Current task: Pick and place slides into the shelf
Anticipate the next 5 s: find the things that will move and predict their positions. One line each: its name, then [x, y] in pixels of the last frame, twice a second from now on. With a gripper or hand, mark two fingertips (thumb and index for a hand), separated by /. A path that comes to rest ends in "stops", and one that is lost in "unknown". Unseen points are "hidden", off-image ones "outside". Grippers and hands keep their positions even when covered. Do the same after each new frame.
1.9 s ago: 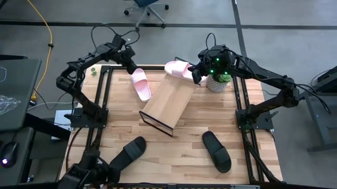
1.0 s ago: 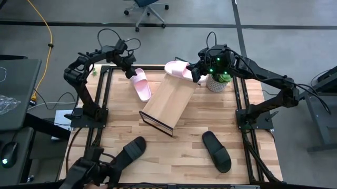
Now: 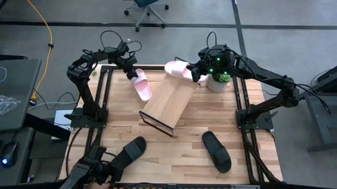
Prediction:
pink slide sandal: [142, 86] [142, 87] [143, 88] [143, 90] [143, 91] [144, 92] [144, 92] [145, 94] [146, 95] [146, 94] [147, 84]
robot's left gripper: [136, 75]/[138, 77] [137, 76]/[138, 78] [139, 80]/[139, 82] [141, 82]/[141, 84] [141, 83]/[141, 85] [139, 85]/[139, 87] [140, 86]/[140, 88] [142, 87]/[142, 88] [143, 91]/[143, 91] [143, 87]/[143, 87] [144, 75]/[144, 75]

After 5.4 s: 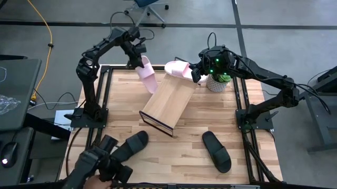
pink slide sandal: [147, 75] [146, 58] [149, 51] [155, 58] [168, 72] [176, 80] [182, 82] [187, 85] [190, 77] [192, 69] [191, 69]
operator's hand: [111, 182]/[103, 175] [105, 182]/[95, 176] [100, 184]/[87, 180] outside outside outside outside outside outside outside outside
robot's left gripper: [143, 67]/[143, 67] [142, 54]/[142, 54] [140, 47]/[140, 47] [148, 55]/[148, 55] [162, 68]/[162, 68] [170, 75]/[170, 75] [179, 86]/[179, 86] [181, 85]/[181, 85] [180, 68]/[180, 68] [180, 64]/[180, 64] [180, 64]/[180, 64]
robot's right gripper: [189, 67]/[189, 67] [189, 67]/[189, 67] [189, 67]/[189, 67] [190, 68]/[190, 68] [192, 70]/[192, 70] [204, 66]/[204, 66] [206, 67]/[206, 67] [211, 74]/[211, 74] [213, 78]/[214, 76] [211, 77]/[210, 76] [205, 81]/[205, 79]

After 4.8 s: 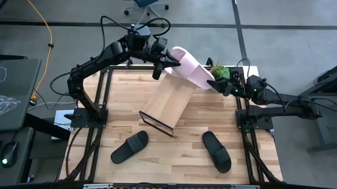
pink slide sandal: [192, 69] [189, 70] [187, 72] [185, 75] [184, 82] [184, 86] [182, 85] [181, 84] stops
robot's left gripper: [180, 64]/[180, 64] [177, 67]/[177, 67] [170, 73]/[170, 73] [163, 71]/[163, 75] [156, 59]/[157, 65] stops
robot's right gripper: [207, 80]/[206, 79] [205, 80]/[205, 80] [201, 83]/[201, 83] [198, 83]/[198, 84] [198, 90]/[198, 90] [195, 94]/[195, 94] [191, 92]/[192, 92] [193, 89]/[193, 90] [193, 88]/[194, 89] stops

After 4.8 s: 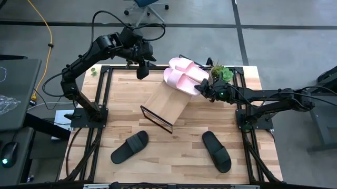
robot's left gripper: [156, 61]/[156, 66] [156, 62]/[156, 67] [156, 62]/[156, 67] [156, 62]/[156, 67] [156, 63]/[156, 68] [156, 64]/[156, 69] [154, 65]/[154, 70] stops
robot's right gripper: [194, 86]/[196, 88] [195, 87]/[198, 90] [197, 84]/[200, 87] [196, 82]/[199, 85] [198, 85]/[201, 88] [200, 83]/[203, 86] [203, 81]/[206, 83] [206, 91]/[207, 92] [202, 94]/[202, 94] [198, 93]/[198, 93] [196, 96]/[196, 96]

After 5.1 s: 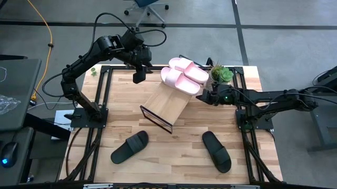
black slide sandal: [217, 152] [217, 152] [217, 152] [217, 152] [217, 152] [217, 152] [218, 152] [219, 153] [219, 155] [213, 155] [204, 149]
robot's left gripper: [152, 68]/[152, 73] [142, 78]/[142, 83] [136, 80]/[137, 85] [136, 87]/[137, 93] [136, 96]/[138, 102] [137, 100]/[138, 106] [134, 109]/[135, 116] stops
robot's right gripper: [196, 97]/[196, 97] [203, 115]/[203, 115] [214, 131]/[214, 131] [220, 141]/[220, 139] [222, 149]/[221, 146] [218, 155]/[217, 150] [220, 159]/[219, 154] [221, 159]/[220, 157] [218, 160]/[218, 160] [214, 162]/[214, 162] [201, 149]/[201, 149]

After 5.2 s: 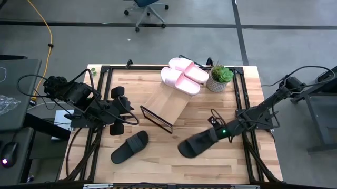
black slide sandal: [199, 143] [195, 121] [191, 106] [187, 104] [186, 101] [188, 98] [190, 96] [191, 101] [191, 106] [190, 111] [189, 115]
robot's left gripper: [134, 110]/[134, 116] [135, 107]/[135, 113] [134, 96]/[135, 102] [131, 91]/[131, 97] [130, 93]/[130, 99] [131, 93]/[130, 99] [135, 97]/[135, 104] [139, 98]/[139, 105] [155, 98]/[156, 104] [169, 98]/[167, 104] [177, 100]/[174, 105]
robot's right gripper: [196, 141]/[196, 141] [194, 117]/[194, 117] [190, 101]/[190, 101] [185, 99]/[185, 99] [181, 98]/[181, 98] [182, 99]/[182, 99] [189, 100]/[189, 100] [194, 105]/[194, 105] [195, 114]/[195, 114] [196, 119]/[196, 119] [193, 118]/[193, 118]

